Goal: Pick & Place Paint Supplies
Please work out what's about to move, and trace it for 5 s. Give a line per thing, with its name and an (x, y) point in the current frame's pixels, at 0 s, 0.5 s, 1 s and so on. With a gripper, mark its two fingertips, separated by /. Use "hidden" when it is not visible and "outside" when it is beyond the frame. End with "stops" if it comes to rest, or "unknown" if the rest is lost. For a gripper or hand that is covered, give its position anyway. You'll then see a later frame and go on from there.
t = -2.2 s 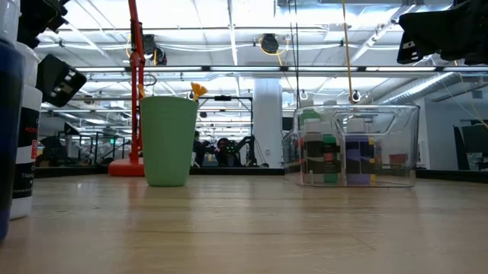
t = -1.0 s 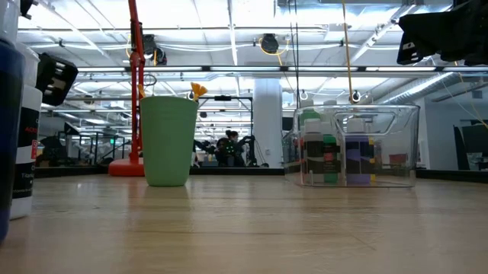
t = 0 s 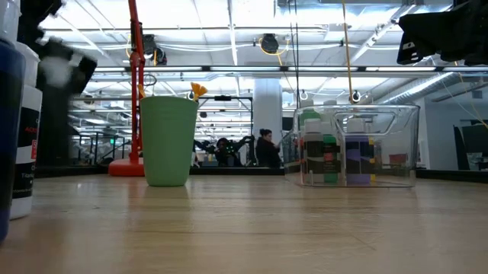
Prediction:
black paint bottle: (52, 116) (78, 111) (104, 106) (122, 102) (112, 101) (135, 101) (209, 101) (284, 101) (330, 124) (329, 143) (329, 151)
left gripper: (40, 70)/(76, 76) (70, 68)/(95, 73) (101, 67)/(113, 70) (122, 65)/(128, 68) (111, 61)/(129, 73) (136, 63)/(146, 72) (214, 68)/(218, 74) (291, 72)/(291, 76) (340, 97)/(335, 100) (337, 111)/(333, 113) (342, 113)/(332, 116)

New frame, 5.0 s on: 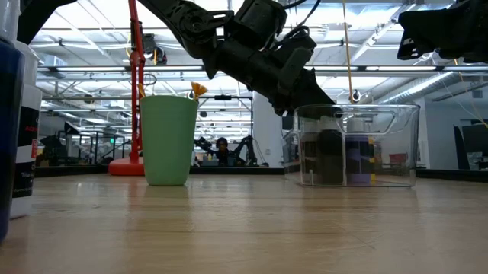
left gripper: (342, 113)/(332, 116) (335, 89)/(328, 91) outside (82, 46)/(98, 46) (73, 54)/(91, 56) (63, 69)/(85, 68) (77, 77)/(88, 69) (82, 75)/(88, 64) (74, 77)/(85, 68) (63, 81)/(80, 74) (54, 85)/(76, 80)
right gripper: (399, 18)/(404, 21) (399, 18)/(404, 21) (398, 19)/(403, 22) (398, 17)/(403, 20) (397, 17)/(402, 20) (397, 12)/(402, 16) (366, 2)/(373, 4) outside outside outside (3, 24)/(22, 36)

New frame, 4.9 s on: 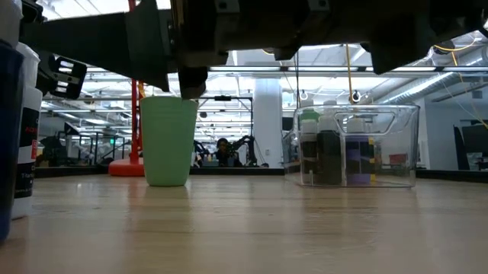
dark blue paint bottle: (5, 122) (6, 122) (4, 117) hidden hidden (380, 77) (377, 110) (369, 122) (372, 142) (375, 150) (375, 151)
left gripper: (55, 84)/(76, 79) (53, 88)/(75, 83) (53, 89)/(75, 83) (58, 91)/(77, 84) (73, 86)/(86, 81) (91, 75)/(98, 72) (98, 75)/(103, 74) (98, 75)/(103, 74) (98, 75)/(103, 74) (98, 75)/(103, 74) (69, 71)/(81, 70)
right gripper: (4, 27)/(23, 34) (1, 14)/(21, 42) (0, 11)/(18, 39) outside outside (386, 50)/(390, 52) (377, 84)/(381, 85) (366, 95)/(370, 97) (364, 115)/(369, 116) (362, 118)/(369, 119) (369, 92)/(376, 93)

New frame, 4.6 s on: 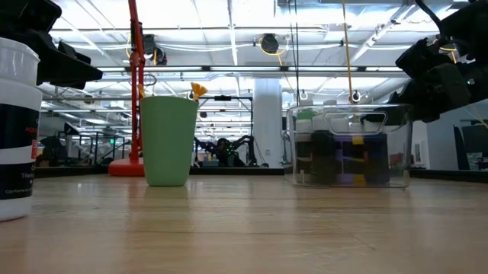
dark green paint bottle: hidden hidden hidden hidden hidden hidden hidden (62, 47) hidden hidden (360, 94)
left gripper: (98, 75)/(103, 74) (62, 69)/(76, 69) (26, 63)/(49, 64) (5, 57)/(27, 61) (0, 61)/(17, 65) (0, 66)/(15, 69) (0, 67)/(14, 69) (19, 28)/(55, 30) outside outside (361, 54)/(355, 59)
right gripper: (361, 118)/(369, 119) (371, 86)/(377, 87) (380, 53)/(386, 55) (384, 41)/(389, 43) (384, 42)/(389, 44) (384, 42)/(389, 45) (384, 43)/(389, 45) (384, 43)/(389, 46) (384, 41)/(388, 43) (386, 36)/(391, 39) (388, 34)/(393, 37)

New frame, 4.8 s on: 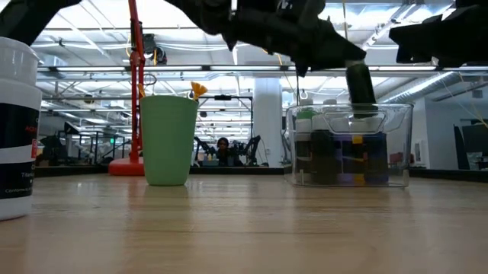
dark green paint bottle: (360, 84) (361, 108) (363, 132) (364, 151) stops
left gripper: (364, 54)/(358, 56) (356, 53)/(350, 62) (347, 53)/(342, 67) (312, 52)/(309, 70) (170, 51)/(176, 62) (28, 50)/(43, 55) (0, 49)/(16, 55) (0, 49)/(16, 56) (0, 52)/(20, 59) (0, 56)/(30, 63) (0, 57)/(35, 65)
right gripper: (389, 33)/(393, 36) (387, 35)/(391, 38) (385, 37)/(389, 40) (383, 39)/(387, 42) stops

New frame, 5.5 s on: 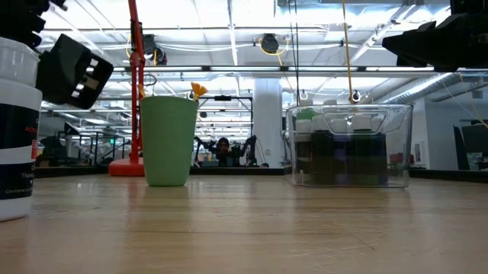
white paint bottle: (11, 129) (11, 129) (25, 114) (220, 28) (307, 61) (319, 101) (324, 125) (330, 146) (329, 150) stops
left gripper: (0, 57)/(37, 65) (0, 58)/(37, 65) (6, 46)/(65, 54) outside (333, 59)/(328, 61) (328, 74)/(322, 75) (334, 98)/(328, 100) (335, 106)/(327, 110) outside (0, 34)/(23, 42) (0, 59)/(16, 67)

